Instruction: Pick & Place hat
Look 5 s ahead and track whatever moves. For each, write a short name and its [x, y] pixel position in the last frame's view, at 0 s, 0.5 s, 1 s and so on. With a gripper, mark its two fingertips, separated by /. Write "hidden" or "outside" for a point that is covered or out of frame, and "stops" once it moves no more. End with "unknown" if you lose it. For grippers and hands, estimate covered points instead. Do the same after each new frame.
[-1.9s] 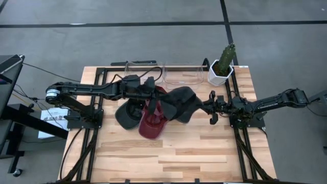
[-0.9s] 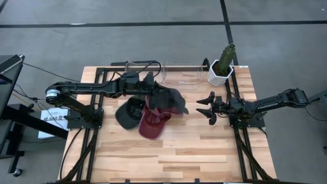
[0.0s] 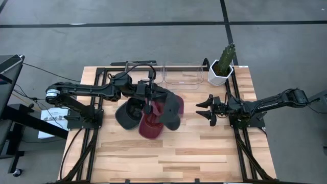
dark gray baseball cap: [170, 109] [169, 110] [169, 111] [166, 110] [156, 117] [157, 117] [157, 115] [156, 114] [155, 112] stops
robot's left gripper: [170, 94]/[170, 94] [170, 94]/[170, 94] [169, 96]/[169, 96] [165, 96]/[165, 96] [156, 104]/[156, 104] [156, 104]/[156, 104] [159, 105]/[159, 105] [159, 105]/[159, 105] [160, 101]/[160, 101] [159, 95]/[159, 95] [160, 95]/[160, 95]
robot's right gripper: [196, 112]/[196, 107] [195, 116]/[195, 110] [193, 120]/[192, 115] [183, 127]/[179, 121] [179, 127]/[175, 122] [177, 131]/[173, 126] [175, 131]/[171, 126] [172, 128]/[169, 123] [171, 126]/[168, 122] [172, 125]/[169, 121] [174, 123]/[171, 119]

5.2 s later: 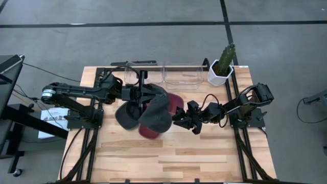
dark gray baseball cap: [156, 110] [155, 109] [155, 107] [156, 110] [156, 112] [152, 110] [150, 112] [148, 114] stops
robot's left gripper: [161, 95]/[161, 96] [164, 99]/[164, 99] [163, 107]/[163, 107] [163, 106]/[163, 108] [161, 90]/[161, 97] [147, 83]/[148, 91] [144, 77]/[144, 84] [137, 80]/[137, 85] [138, 93]/[137, 97] [137, 102]/[135, 106] [134, 112]/[132, 115]
robot's right gripper: [173, 122]/[170, 119] [172, 120]/[169, 118] [170, 117]/[170, 117] [170, 122]/[170, 122] [170, 123]/[170, 123] [169, 123]/[169, 123] [168, 124]/[168, 124] [167, 125]/[167, 125] stops

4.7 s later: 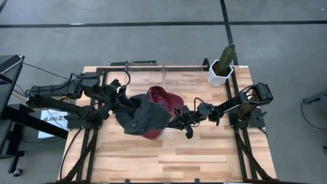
dark gray baseball cap: [146, 116] [146, 115] [145, 114] [145, 114] [146, 116] [146, 117] [145, 119] [145, 122] [146, 127] [147, 133] [148, 137]
robot's left gripper: [135, 107]/[133, 111] [133, 114]/[131, 118] [138, 118]/[136, 122] [135, 117]/[133, 121] [137, 118]/[135, 122] [135, 121]/[133, 125] [133, 125]/[131, 129] [132, 125]/[130, 129] [133, 123]/[131, 128] stops

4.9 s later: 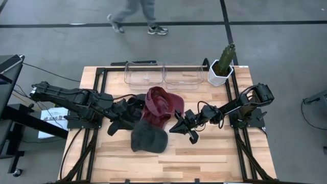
dark gray baseball cap: [148, 137] [148, 137] [148, 137] [148, 137] [148, 137] [148, 137] [149, 138] [149, 137] [149, 131] [150, 121] [147, 99]
robot's left gripper: [134, 122]/[133, 129] [134, 121]/[134, 127] [132, 124]/[133, 129] [132, 125]/[133, 130] [134, 128]/[135, 132] [136, 129]/[136, 133] [138, 130]/[138, 134] [140, 132]/[140, 132] [142, 124]/[142, 124] [146, 111]/[146, 112] [145, 93]/[144, 94]
robot's right gripper: [170, 131]/[170, 131] [169, 134]/[169, 134] [169, 135]/[169, 135] [170, 137]/[170, 137] [170, 137]/[170, 137] [170, 137]/[170, 137] [170, 137]/[170, 137] [170, 137]/[170, 137] [181, 139]/[181, 139] [193, 124]/[193, 124] [193, 116]/[193, 116]

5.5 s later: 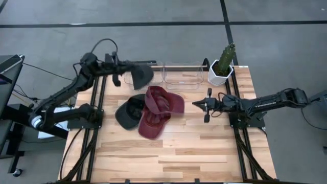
dark gray baseball cap: [140, 75] [139, 75] [138, 74] [135, 74] [131, 72] [131, 71] [131, 71] [131, 71] [131, 69] [130, 69] [133, 72]
robot's right gripper: [192, 103]/[192, 103] [193, 94]/[193, 94] [193, 94]/[193, 94] [194, 89]/[194, 89] [195, 86]/[195, 86] stops

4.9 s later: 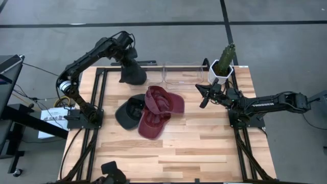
black baseball cap: [132, 111] [132, 111] [132, 111] [132, 111] [132, 111] [132, 111] [132, 111] [132, 111] [133, 109] [134, 106] [134, 103]
robot's left gripper: [130, 65]/[130, 65] [128, 62]/[129, 64] [126, 59]/[127, 62] [116, 55]/[119, 57] [124, 87]/[126, 89] [122, 103]/[124, 106] [121, 105]/[123, 107] [122, 106]/[124, 108] [123, 107]/[125, 109] [124, 109]/[124, 109] [125, 100]/[125, 100]

